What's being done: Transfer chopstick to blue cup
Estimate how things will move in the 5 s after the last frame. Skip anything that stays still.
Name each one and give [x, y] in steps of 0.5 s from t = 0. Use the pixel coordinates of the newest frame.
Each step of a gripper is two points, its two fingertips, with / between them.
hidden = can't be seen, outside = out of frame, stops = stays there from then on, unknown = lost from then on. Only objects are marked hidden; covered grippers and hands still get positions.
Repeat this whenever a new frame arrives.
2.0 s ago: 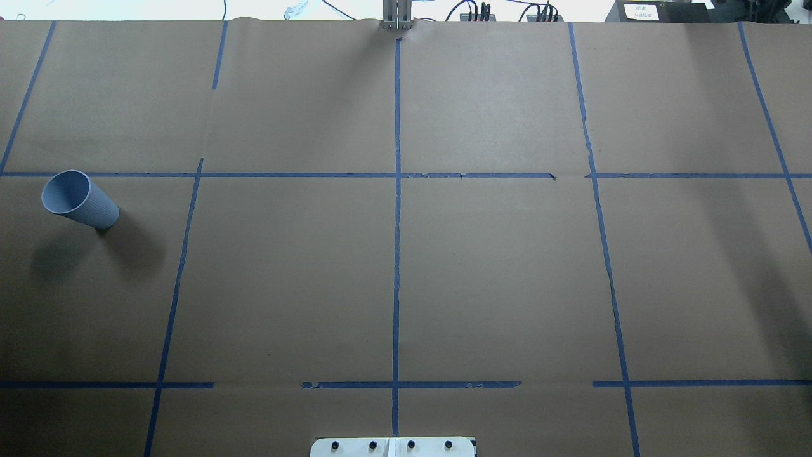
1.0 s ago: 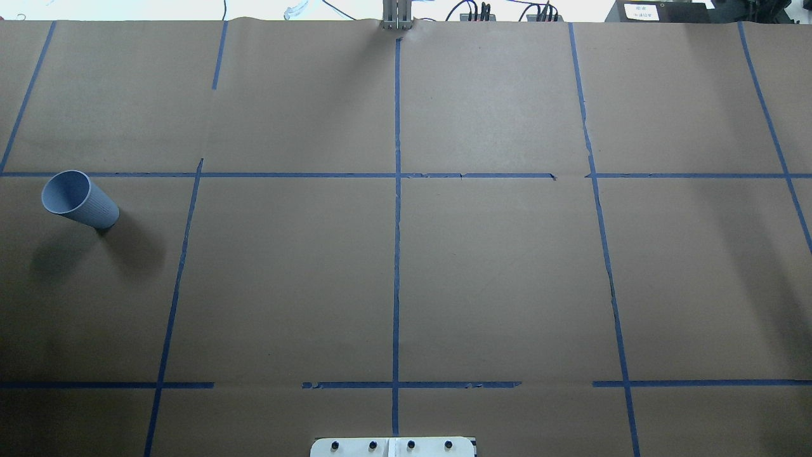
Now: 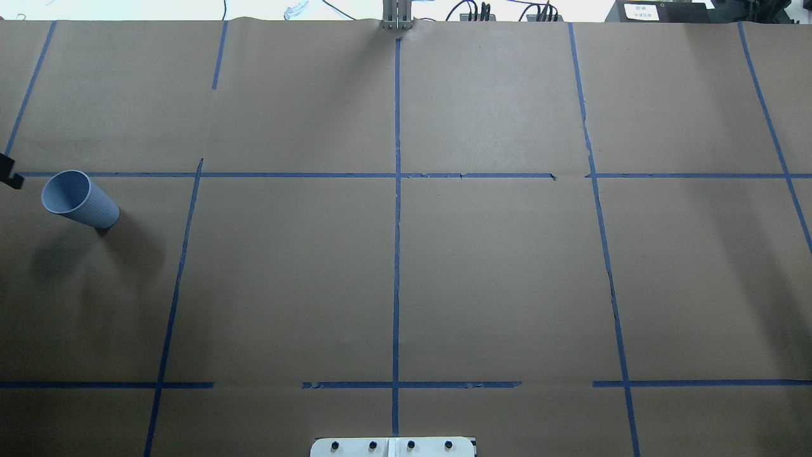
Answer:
blue cup: [81, 199] [81, 199] [85, 198] [183, 165] [331, 178] [402, 193] [401, 203] [392, 206] stops
robot's left gripper: outside/[15, 186] [17, 195]/[63, 196] [51, 199]/[76, 201] [161, 168]/[163, 167] [313, 183]/[315, 182] [382, 198]/[384, 198] [378, 208]/[380, 208] [365, 204]/[382, 200] [320, 171]/[370, 155] [305, 163]/[354, 146] [305, 163]/[354, 146]

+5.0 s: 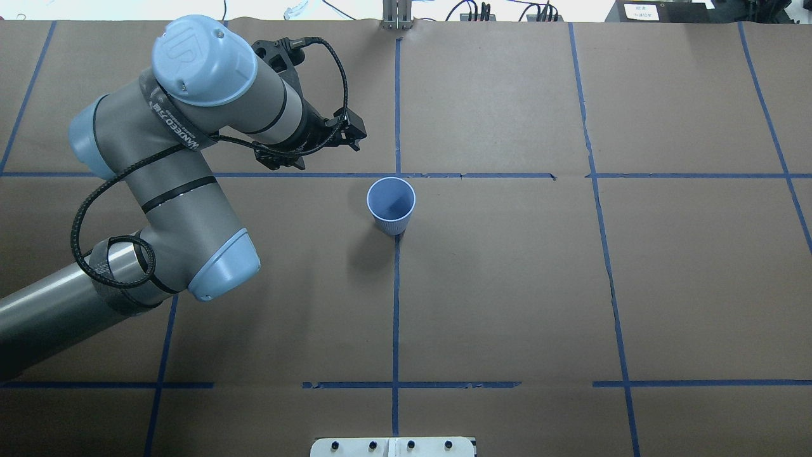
pink chopstick: hidden hidden hidden hidden hidden hidden hidden [796, 103] [619, 94] [494, 115] [437, 155]
robot's left gripper: [305, 163]/[354, 146] [305, 163]/[354, 146] [305, 164]/[354, 147] [304, 165]/[353, 148] [305, 165]/[354, 148] [305, 165]/[354, 148] [305, 166]/[354, 148] [301, 164]/[350, 146] [276, 163]/[324, 147] [258, 162]/[306, 147] [256, 163]/[304, 148]
robot's right gripper: outside outside outside outside outside outside outside outside [637, 22]/[641, 25] [475, 73]/[479, 75] [432, 115]/[437, 117]

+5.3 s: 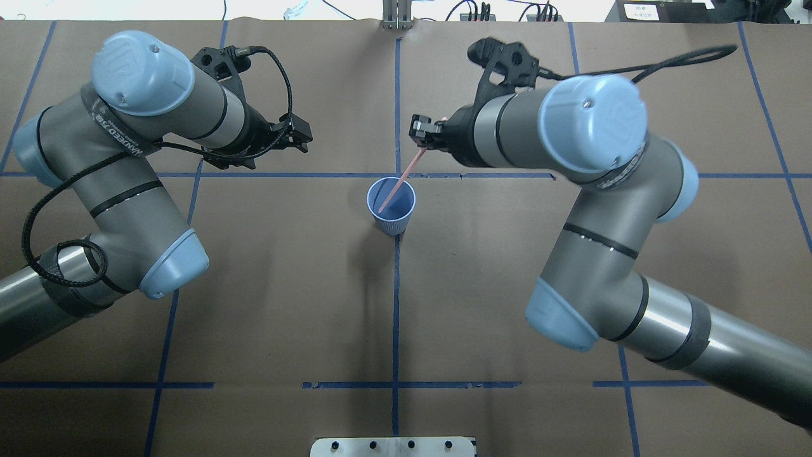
robot's left gripper: [255, 163]/[303, 148] [255, 163]/[303, 148] [225, 162]/[273, 150] [97, 150]/[144, 145] outside outside outside outside outside outside outside
robot's right gripper: [421, 140]/[426, 142] [409, 162]/[423, 165] [441, 147]/[486, 157] [645, 108]/[691, 109] outside outside outside outside outside outside outside

